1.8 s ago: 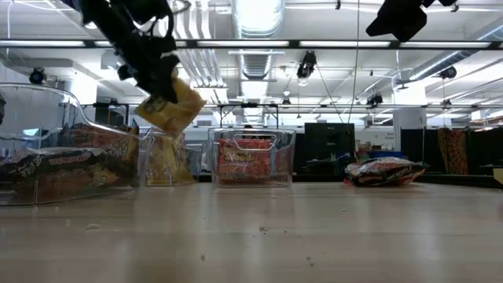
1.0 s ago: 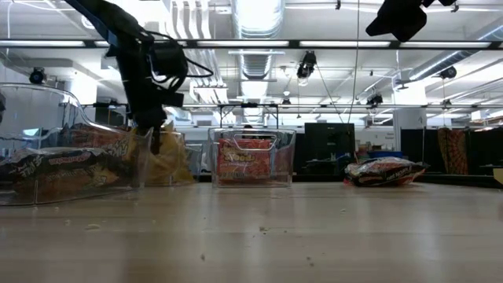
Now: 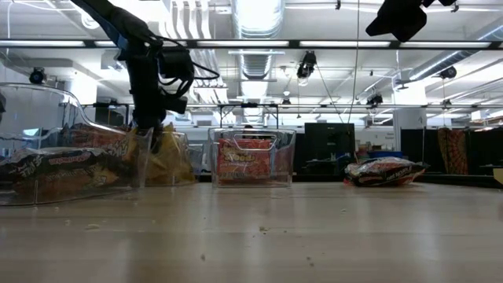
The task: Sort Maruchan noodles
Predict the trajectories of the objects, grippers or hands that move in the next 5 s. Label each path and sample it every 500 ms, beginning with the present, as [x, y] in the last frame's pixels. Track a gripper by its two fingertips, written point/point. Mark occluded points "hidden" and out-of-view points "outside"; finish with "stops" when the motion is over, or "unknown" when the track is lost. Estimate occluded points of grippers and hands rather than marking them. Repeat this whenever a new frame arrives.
robot's left gripper: [156, 146]/[155, 152] [170, 138]/[168, 144] [169, 137]/[166, 143] [170, 128]/[169, 135] [184, 101]/[187, 104] [168, 12]/outside outside outside outside outside outside

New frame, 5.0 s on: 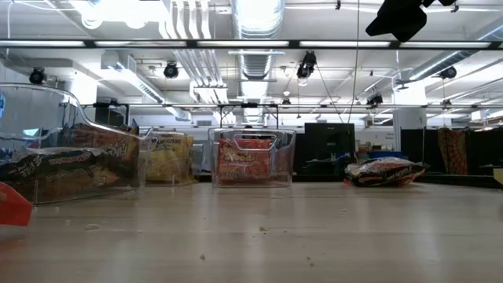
red-orange Saucy Noods packet: [12, 206] [102, 202] [225, 190] [239, 188] [247, 186] stops
robot's left gripper: outside outside [221, 163]/[230, 162] [235, 104]/[251, 93] [146, 126]/[160, 120] [179, 163]/[197, 155] [120, 159]/[132, 161] [182, 103]/[200, 84] [226, 97]/[258, 58] [187, 154]/[226, 114] [170, 179]/[204, 150]
robot's right gripper: [384, 14]/[369, 36] [384, 14]/[369, 35] [384, 13]/[369, 35] [384, 13]/[369, 35] [384, 13]/[369, 35] outside/[353, 21] outside/[344, 2] outside/[356, 30] [360, 91]/[358, 109] [326, 127]/[324, 140] [285, 154]/[283, 164]

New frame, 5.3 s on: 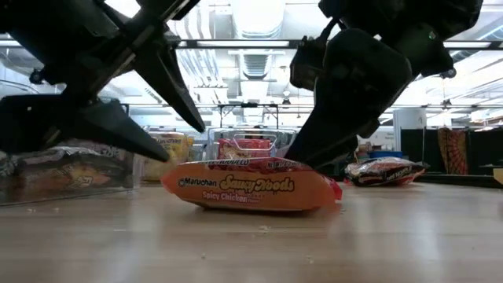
red-orange Saucy Noods packet: [251, 185] [258, 186] [262, 187] [273, 189] [309, 193] [325, 194] [326, 192] [327, 175] [328, 158] [326, 154] [324, 155]
robot's left gripper: [171, 157]/[201, 131] [171, 146]/[199, 122] [173, 144]/[200, 121] [192, 141]/[220, 114] [201, 175]/[233, 144] [201, 184]/[233, 155] [211, 180]/[242, 152] [229, 161]/[258, 134] [274, 134]/[302, 100] [289, 147]/[318, 112] [293, 147]/[316, 120]
robot's right gripper: [287, 180]/[287, 188] [301, 122]/[296, 142] [308, 186]/[306, 191] [332, 207]/[327, 209] [370, 233]/[361, 230] [382, 161]/[374, 166] [397, 206]/[389, 208] [407, 241]/[399, 239] [409, 249]/[401, 245] [397, 241]/[390, 237] [395, 238]/[388, 234]

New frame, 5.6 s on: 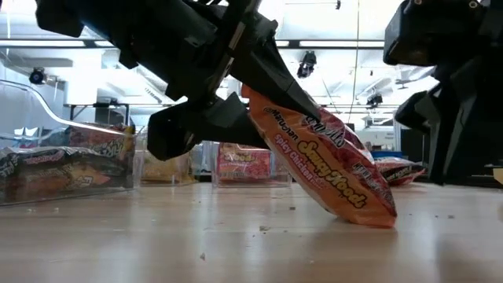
red-orange Saucy Noods packet: [321, 155] [296, 131] [241, 87] [234, 82] [240, 88] [245, 97] [248, 120] [250, 139] [250, 144] [250, 147] [249, 153]
robot's left gripper: [292, 145]/[313, 122] [278, 122]/[294, 109] [233, 72]/[243, 65] [191, 54]/[196, 44] [207, 74]/[212, 67] [230, 102]/[232, 99] [229, 115]/[232, 113] [245, 134]/[248, 131] [240, 141]/[245, 137] [233, 141]/[238, 138] [228, 142]/[233, 138]
robot's right gripper: [457, 197]/[445, 199] [453, 185]/[442, 187] [450, 183]/[438, 185] [447, 179]/[435, 181] stops

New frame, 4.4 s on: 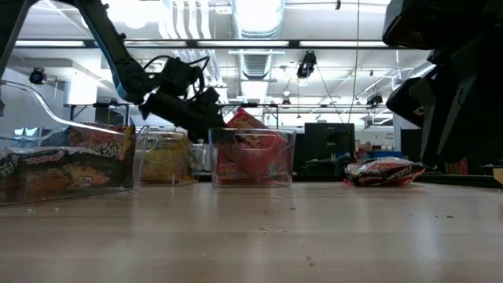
red-orange Saucy Noods packet: [250, 146] [249, 152] [248, 158] [247, 159] [247, 159] [247, 160] [246, 160] [248, 166] [251, 176] stops
robot's left gripper: [235, 143]/[240, 140] [227, 142]/[233, 139] [231, 141]/[236, 135] [236, 127]/[244, 122] [252, 121]/[252, 109] [249, 129]/[250, 117] [242, 138]/[247, 128] [241, 135]/[248, 130] [250, 129]/[253, 120] [263, 96]/[265, 80] [276, 1]/outside

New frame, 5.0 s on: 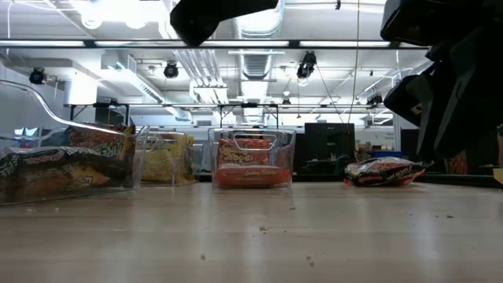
yellow noodle packet: [499, 176] [499, 176] [499, 176] [499, 176] [499, 176] [498, 175] [426, 187] [354, 186] [347, 183] [349, 178] [345, 178]
robot's left gripper: [276, 1]/outside [293, 33]/outside [301, 36]/outside [299, 39]/outside [297, 44]/outside [296, 49]/[310, 6] [296, 50]/[310, 9] [277, 87]/[294, 52] [264, 155]/[284, 131] [270, 157]/[289, 132] [286, 174]/[307, 149]
robot's right gripper: [442, 171]/[430, 174] [411, 124]/[400, 132] [363, 96]/[360, 109] [424, 114]/[423, 125] outside outside [451, 191]/[449, 193] [373, 119]/[375, 127] [405, 173]/[405, 176] [413, 229]/[412, 227] [403, 223]/[402, 221]

